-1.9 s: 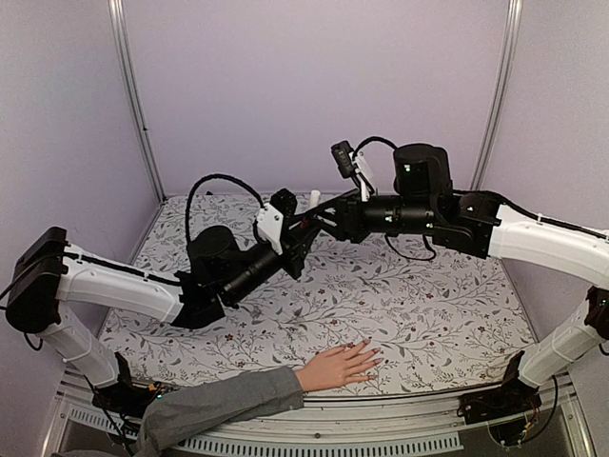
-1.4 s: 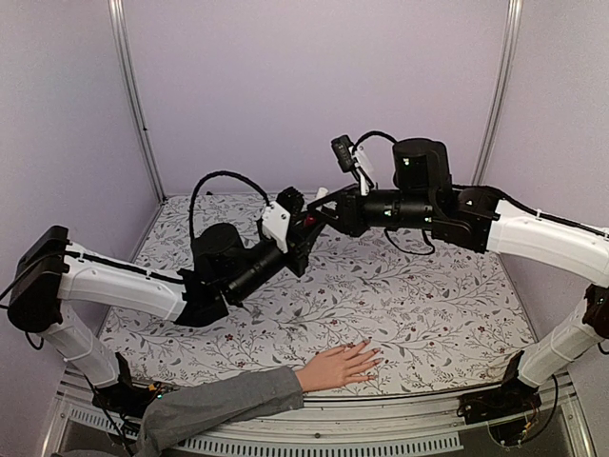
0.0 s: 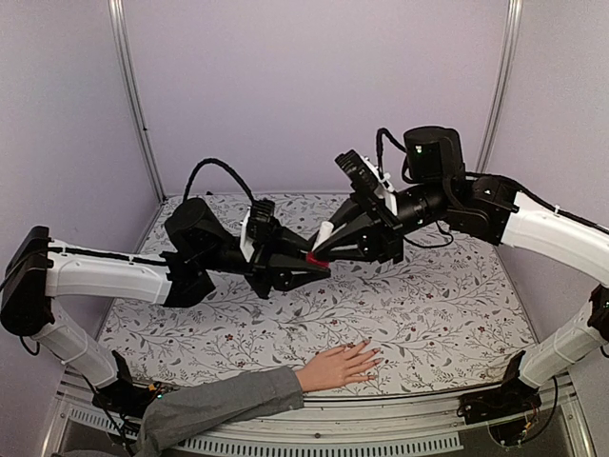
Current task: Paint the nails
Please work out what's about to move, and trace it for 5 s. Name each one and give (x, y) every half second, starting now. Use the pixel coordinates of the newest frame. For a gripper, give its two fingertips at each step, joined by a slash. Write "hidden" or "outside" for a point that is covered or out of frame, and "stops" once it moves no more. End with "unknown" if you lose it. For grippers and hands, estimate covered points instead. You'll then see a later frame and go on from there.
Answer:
red nail polish bottle: (317, 259) (316, 247) (315, 239) (317, 238) (319, 242) (320, 243) (321, 243) (322, 244) (325, 240) stops
white cap with brush: (324, 235) (327, 226) (324, 219) (325, 217) (326, 223) (327, 224) (328, 224) (330, 224) (332, 220) (336, 216) (336, 217)
robot's left gripper: (333, 261)/(330, 271) (334, 247)/(334, 257) (329, 236)/(331, 245) (327, 234)/(330, 242) (328, 237)/(331, 246) (329, 241)/(332, 249) (330, 241)/(333, 250) (332, 241)/(335, 250) stops
robot's right gripper: (315, 251)/(311, 244) (309, 249)/(305, 231) (315, 238)/(318, 213) (321, 226)/(328, 210) (318, 233)/(322, 223) (318, 232)/(321, 226) (321, 232)/(323, 227) (323, 231)/(325, 227) (326, 226)/(328, 221) (330, 222)/(331, 218) (331, 223)/(333, 218)

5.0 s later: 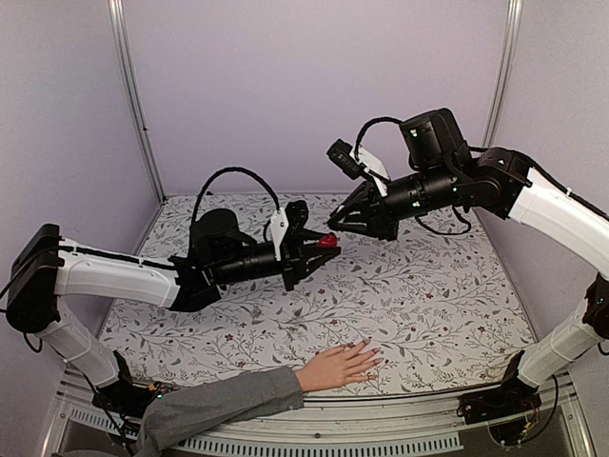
red nail polish bottle: (327, 243) (327, 243) (328, 243) (328, 243) (326, 242) (324, 240) (321, 239) (319, 236) stops
white cap with brush: (336, 217) (337, 216) (342, 214) (348, 213) (361, 239) (378, 276) (394, 312) (398, 332) (396, 341) (391, 344) (390, 344)
robot's left gripper: (336, 241)/(339, 249) (336, 241)/(339, 249) (336, 242)/(339, 250) (336, 242)/(339, 250) (336, 242)/(339, 250) (330, 242)/(333, 249) (327, 239)/(331, 246) (324, 234)/(328, 241) stops
robot's right gripper: (331, 223)/(333, 218) (331, 222)/(333, 217) (334, 218)/(336, 214) (341, 218)/(343, 213) (350, 215)/(353, 211) (375, 266)/(377, 263) (389, 316)/(392, 313) (393, 337)/(396, 335) (391, 342)/(394, 340) (385, 344)/(388, 342) (385, 344)/(388, 341)

